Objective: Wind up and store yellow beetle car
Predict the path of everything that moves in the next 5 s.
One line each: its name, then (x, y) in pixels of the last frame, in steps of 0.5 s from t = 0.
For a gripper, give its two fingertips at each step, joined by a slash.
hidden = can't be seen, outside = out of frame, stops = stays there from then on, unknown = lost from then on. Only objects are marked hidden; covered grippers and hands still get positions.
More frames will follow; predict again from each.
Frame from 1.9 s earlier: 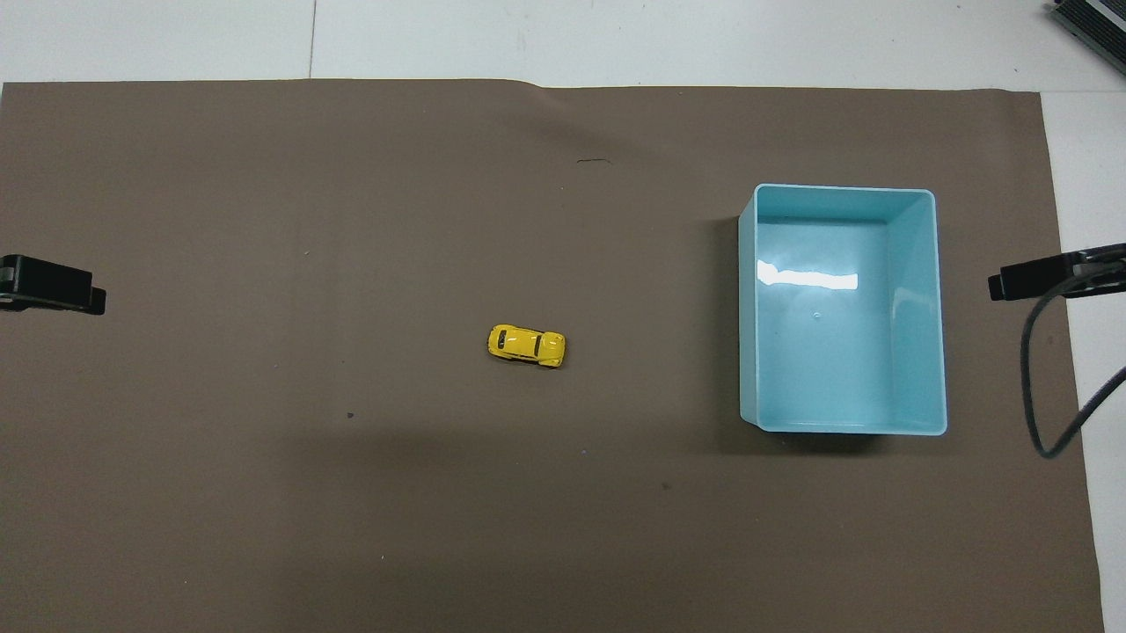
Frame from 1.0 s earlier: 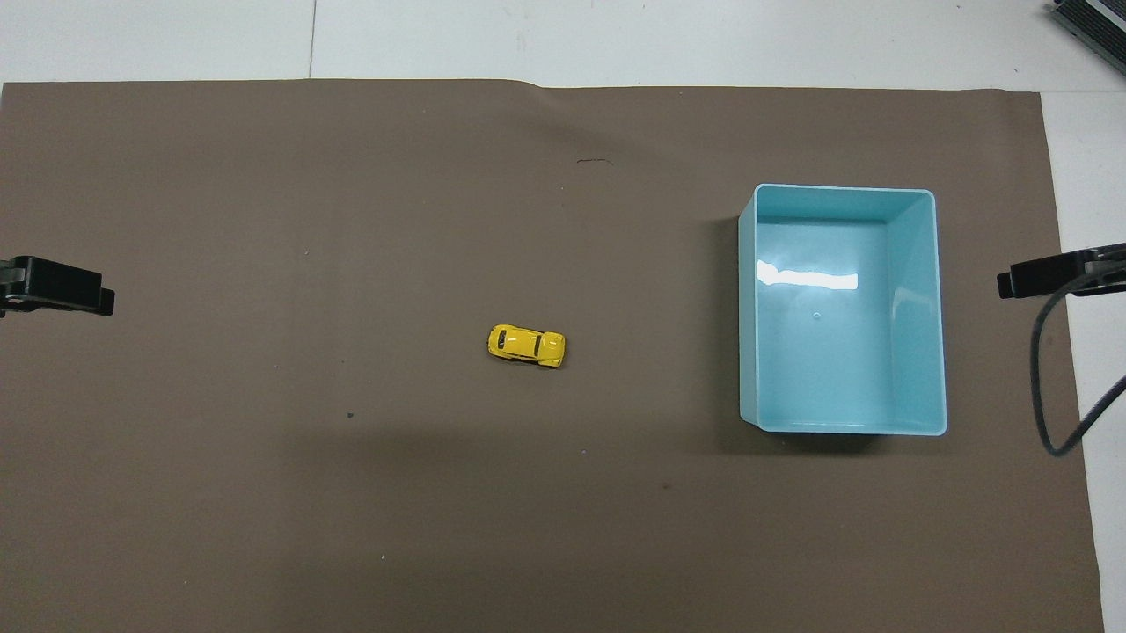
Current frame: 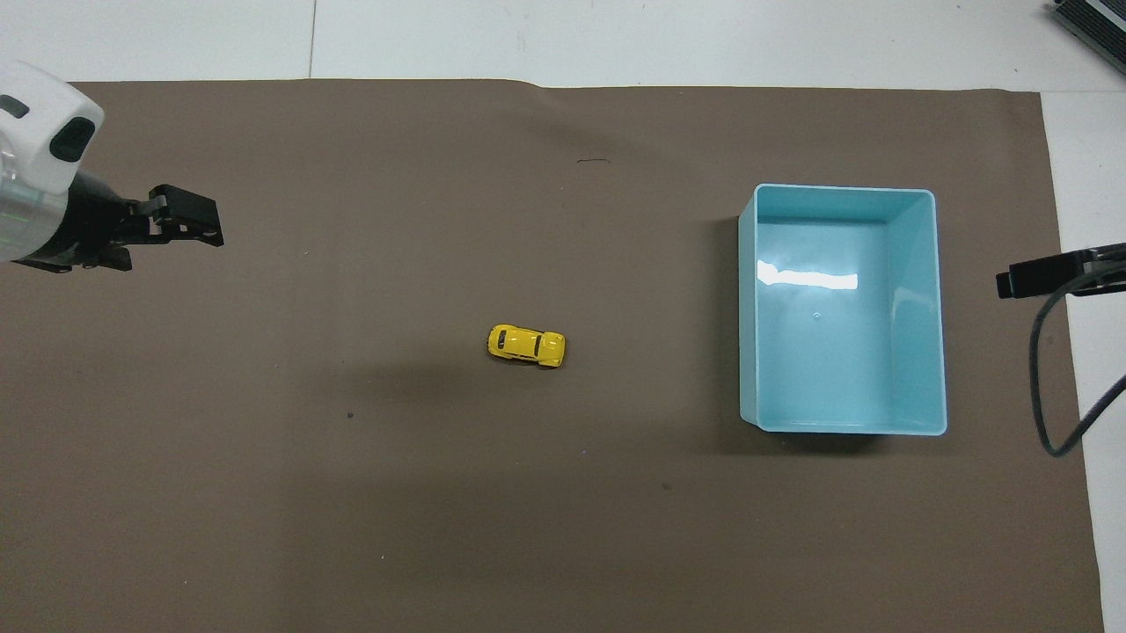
yellow beetle toy car: (526, 346) (526, 346) (526, 346) (526, 346) (526, 346) (526, 346) (526, 346) (523, 344) (513, 338) (486, 331) (452, 327)
robot's left gripper: (203, 236)/(114, 256) (272, 235)/(209, 295) (369, 242)/(357, 322) (475, 282)/(477, 352) (515, 299)/(514, 363) (528, 317)/(524, 378) (523, 316)/(519, 372) (521, 328)/(520, 357) (510, 324)/(511, 352) (476, 315)/(478, 344) (443, 311)/(446, 339)

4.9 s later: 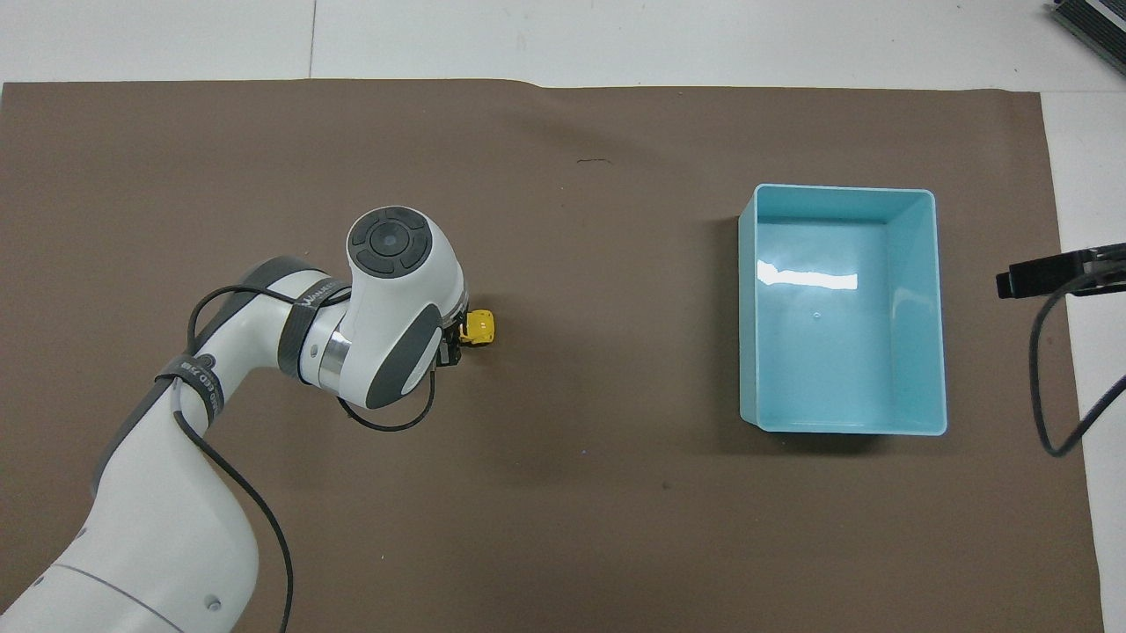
yellow beetle toy car: (456, 327) (435, 325) (445, 323) (582, 320) (691, 313) stops
robot's left gripper: (448, 312)/(451, 340) (425, 309)/(427, 337) (409, 296)/(411, 344) (398, 283)/(401, 348) (399, 282)/(397, 348) (376, 260)/(369, 327) (324, 232)/(297, 298) (240, 217)/(181, 270) (195, 249)/(111, 268) (142, 284)/(47, 282) (89, 293)/outside
robot's right gripper: (1102, 275)/(1007, 285) (1102, 275)/(1007, 285) (1102, 275)/(1007, 285) (1102, 275)/(1007, 285) (1102, 275)/(1007, 285) (1102, 275)/(1007, 285) (1102, 275)/(1007, 285) (1114, 272)/(1018, 280) (1067, 261)/(975, 288) (996, 251)/(917, 306) (933, 248)/(874, 326)

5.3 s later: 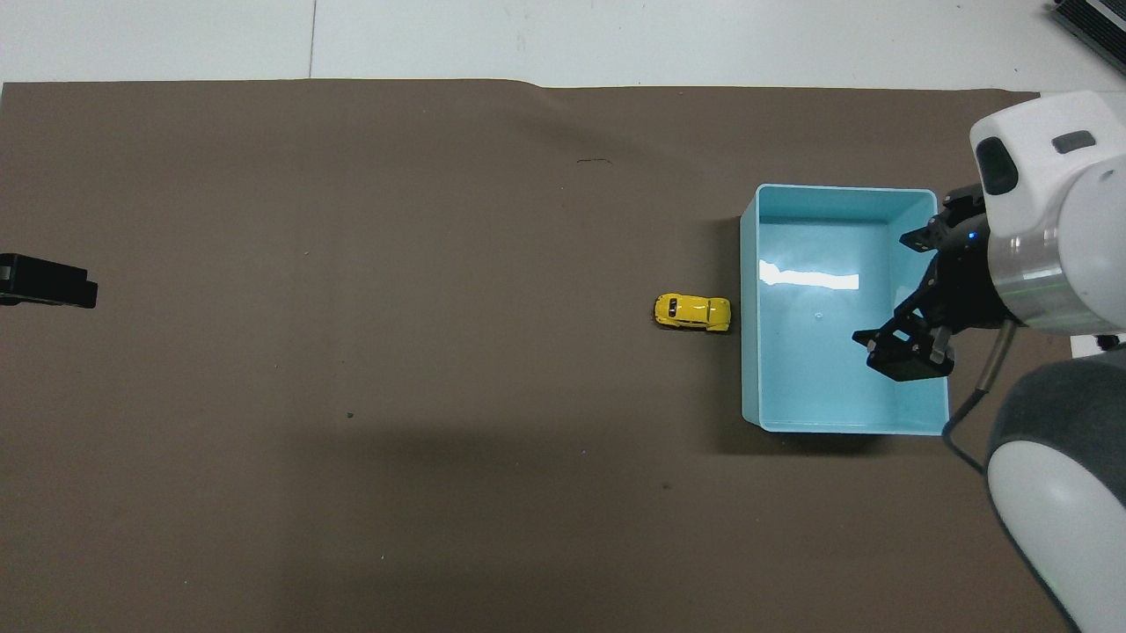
robot's right gripper: (908, 247)/(866, 336) (837, 253)/(820, 343) (758, 252)/(757, 333) (737, 240)/(743, 318) (721, 247)/(728, 319) (710, 259)/(717, 327) (698, 271)/(705, 334) (688, 274)/(694, 334) (686, 285)/(692, 340) (679, 300)/(683, 331) (670, 290)/(674, 322)

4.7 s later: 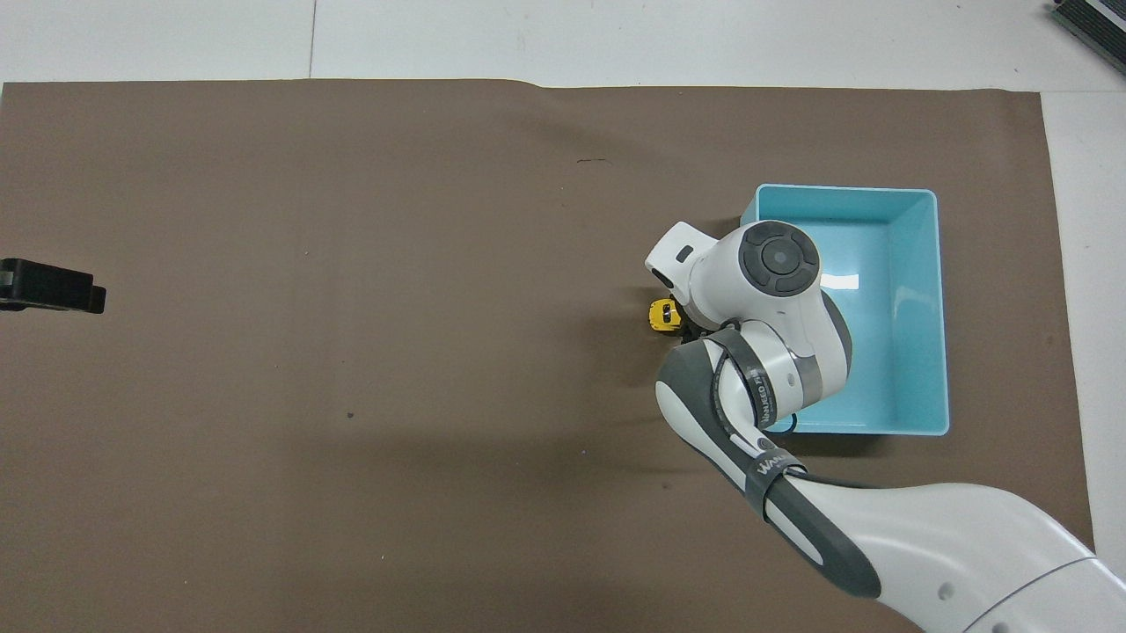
yellow beetle toy car: (688, 316) (682, 304) (693, 289) (745, 275) (810, 271) (838, 291) (847, 306) (838, 318) (827, 327) (818, 331) (818, 331)
robot's right gripper: (678, 297)/(682, 328) (667, 284)/(671, 316) (679, 266)/(682, 300) (725, 255)/(727, 292) (795, 248)/(799, 284) (828, 270)/(833, 305) (836, 285)/(840, 320) (827, 295)/(830, 329) (818, 307)/(821, 340) (810, 311)/(813, 343) (814, 294)/(819, 354)

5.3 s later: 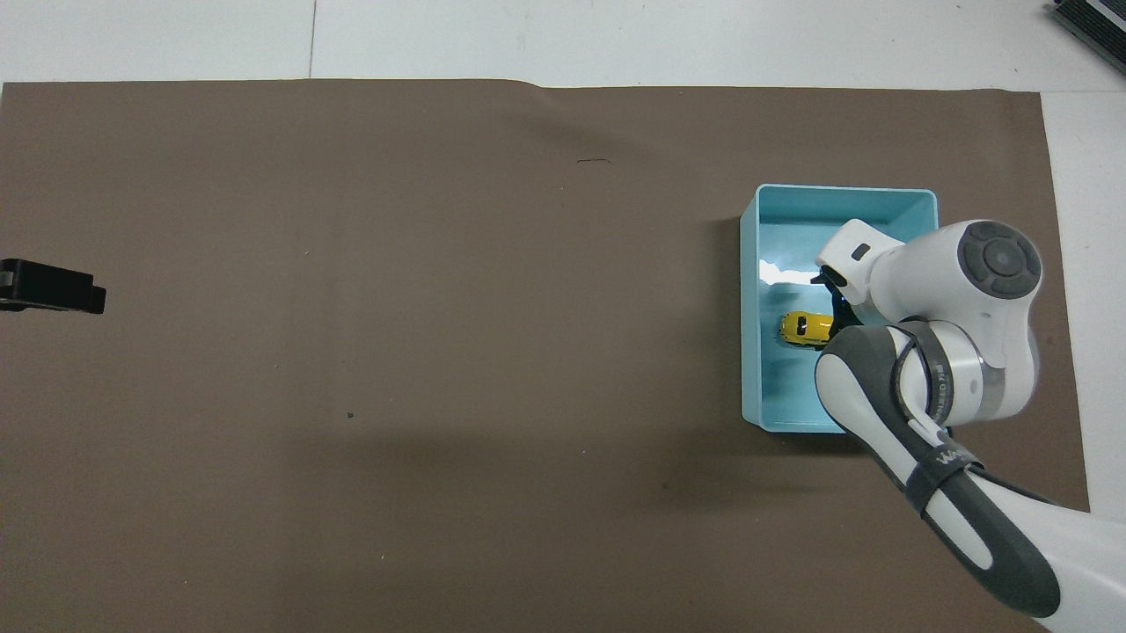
robot's right gripper: (818, 281)/(823, 343) (832, 249)/(836, 314) (847, 220)/(850, 289) (886, 190)/(886, 268) (967, 179)/(955, 267) (936, 186)/(921, 273) (973, 181)/(941, 270) (1022, 220)/(952, 284) (1053, 275)/(954, 278) (1055, 281)/(955, 276) (1062, 282)/(962, 275)

